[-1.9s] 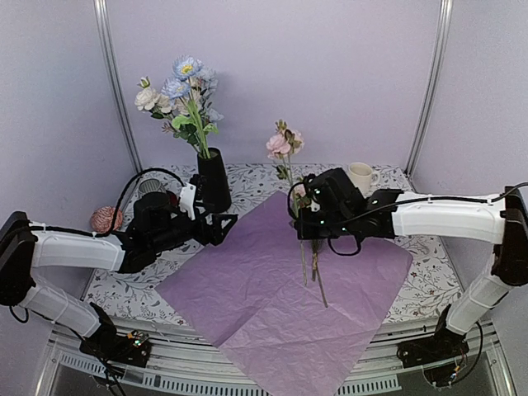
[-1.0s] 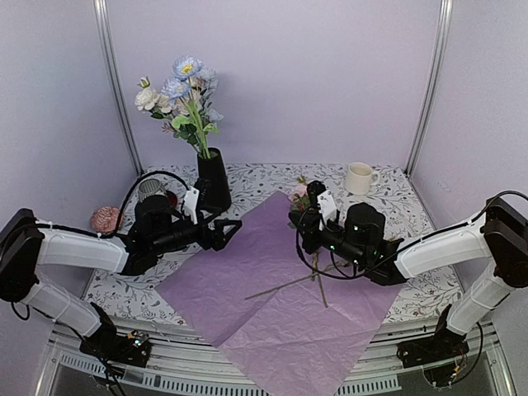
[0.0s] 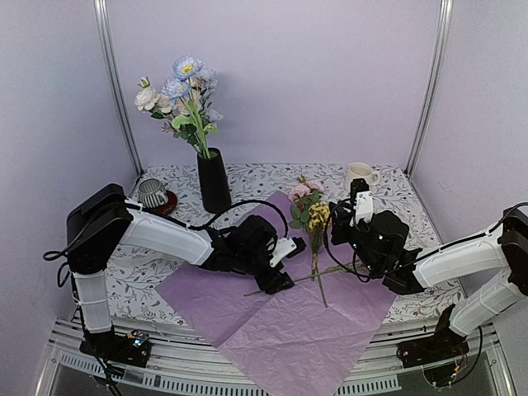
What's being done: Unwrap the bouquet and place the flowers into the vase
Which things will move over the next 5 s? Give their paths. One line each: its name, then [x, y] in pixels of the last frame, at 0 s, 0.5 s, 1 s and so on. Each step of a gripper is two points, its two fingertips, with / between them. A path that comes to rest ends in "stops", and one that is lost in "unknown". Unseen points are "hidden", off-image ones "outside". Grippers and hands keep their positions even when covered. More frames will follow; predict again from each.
robot's left gripper: [282, 268]/[292, 286] [291, 278]/[294, 285] [288, 280]/[293, 288] [278, 256]/[284, 266] [244, 224]/[254, 232] [217, 211]/[230, 216] [216, 211]/[229, 216] [215, 210]/[228, 215] [210, 211]/[223, 215] stops
robot's right gripper: [331, 204]/[338, 203] [332, 203]/[339, 202] [333, 211]/[341, 214] [317, 252]/[328, 259] [299, 271]/[312, 279] [282, 274]/[295, 264] [281, 262]/[296, 253] [284, 251]/[298, 262] [297, 269]/[306, 283] [302, 272]/[310, 284] [308, 275]/[315, 286]

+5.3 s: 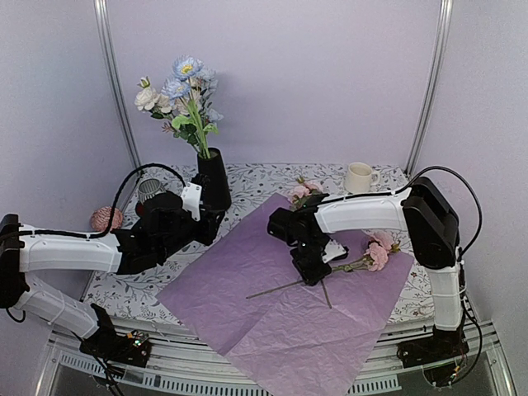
pink peony stem: [338, 266] [343, 257] [343, 216] [325, 179] [291, 153] [250, 175] [246, 177] [230, 191] [215, 204] [204, 195] [186, 156]
robot's left gripper: [210, 208]/[223, 212] [210, 208]/[223, 213] [211, 209]/[225, 214] [213, 213]/[227, 220] [216, 211]/[233, 221] [220, 213]/[233, 230] [233, 227]/[235, 253] [233, 231]/[231, 254] [232, 239]/[231, 246] [225, 230]/[225, 231] [211, 202]/[211, 203]
robot's right gripper: [309, 276]/[314, 284] [314, 275]/[315, 276] [345, 228]/[346, 229] [320, 229]/[321, 229] [290, 220]/[291, 219] [258, 239]/[258, 238] [244, 246]/[245, 245] [233, 258]/[233, 257] [228, 268]/[229, 266] [237, 272]/[243, 252] [287, 243]/[306, 218]

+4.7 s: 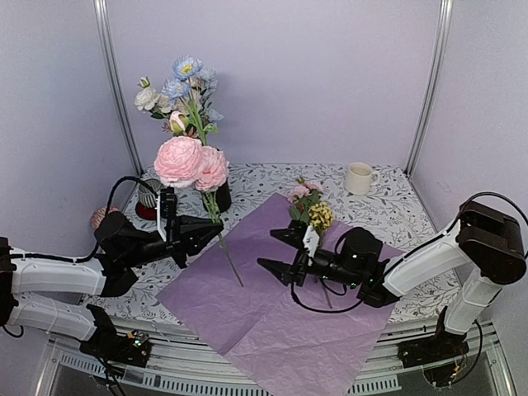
pink peony stem: [200, 187] [183, 129] [212, 74] [227, 79] [228, 81] [224, 80] [225, 102] [225, 120] [224, 126] [226, 132] [227, 131]
robot's left gripper: [222, 223]/[222, 224] [187, 152]/[187, 152] [215, 100]/[216, 100] [227, 97]/[228, 98] [222, 83]/[223, 84] [220, 93]/[221, 93] [223, 120]/[224, 121] [221, 135]/[222, 136] [216, 145]/[219, 145] [203, 157]/[216, 159] [194, 166]/[211, 169]
robot's right gripper: [259, 260]/[271, 233] [298, 247]/[318, 223] [298, 245]/[320, 222] [298, 245]/[320, 222] [296, 245]/[318, 221] [295, 244]/[317, 220] [294, 245]/[316, 221] stops

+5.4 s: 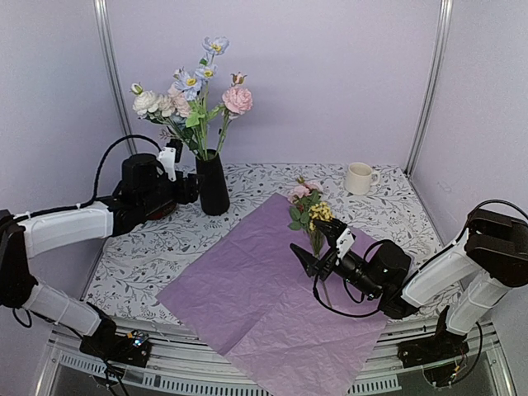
yellow flower sprig: [318, 235] [318, 235] [318, 235] [318, 235] [318, 235] [318, 235] [316, 230] [324, 235] [332, 241] stops
robot's left gripper: [182, 175]/[203, 178] [184, 194]/[203, 198] [180, 210]/[204, 216] [182, 208]/[204, 214] [184, 207]/[205, 213] [184, 207]/[205, 213] [186, 207]/[207, 214] stops
robot's right gripper: [291, 245]/[312, 221] [283, 231]/[305, 215] [307, 234]/[329, 232] [312, 243]/[329, 244] [308, 246]/[319, 247] [311, 253]/[321, 253] [317, 249]/[319, 249] [336, 251]/[338, 251] [338, 251]/[347, 252] [319, 253]/[326, 252] [315, 261]/[322, 260]

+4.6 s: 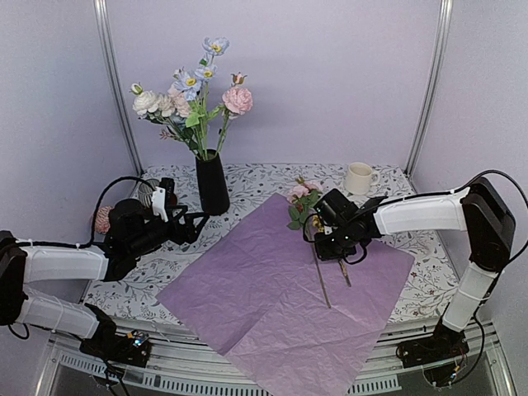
leafy pink rose stem: [309, 229] [309, 229] [306, 229] [301, 210] [302, 152] [297, 142] [293, 148] [287, 152] [283, 153] stops
robot's left gripper: [188, 208]/[209, 215] [188, 209]/[209, 216] [188, 208]/[209, 215] [189, 208]/[210, 215] [190, 209]/[211, 216] [201, 209]/[219, 218] [258, 189]/[273, 202] [284, 191]/[295, 202] [288, 192]/[299, 203] [290, 192]/[297, 200] [290, 195]/[296, 201]
robot's right gripper: [319, 254]/[326, 253] [314, 261]/[321, 260] [313, 263]/[318, 262] [303, 248]/[304, 248] [304, 195]/[305, 194] [299, 217]/[299, 217] [294, 228]/[294, 228] [290, 233]/[290, 233] stops

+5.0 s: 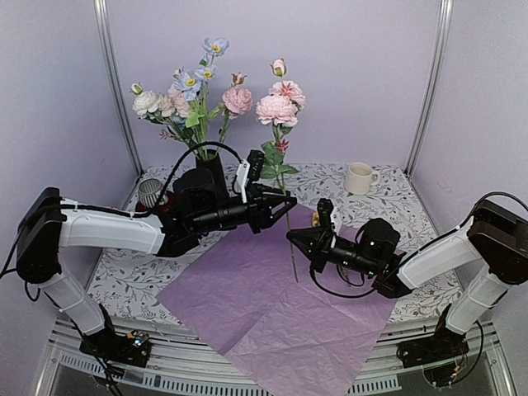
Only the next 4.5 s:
leafy pink rose stem: [282, 153] [276, 151] [226, 126] [164, 94] [151, 74] [175, 76] [199, 88] [205, 104] [207, 118] [208, 126]
robot's left gripper: [290, 195]/[296, 201] [288, 197]/[289, 198] [212, 153]/[213, 153] [146, 112]/[147, 112] [170, 93]/[171, 93] [186, 99]/[187, 99] [204, 113]/[206, 113] [210, 126]/[211, 127] [211, 142]/[212, 142] [209, 152]/[215, 153]
robot's right gripper: [288, 235]/[288, 234] [285, 239]/[290, 230] [295, 245]/[303, 230] [296, 242]/[304, 226] stops

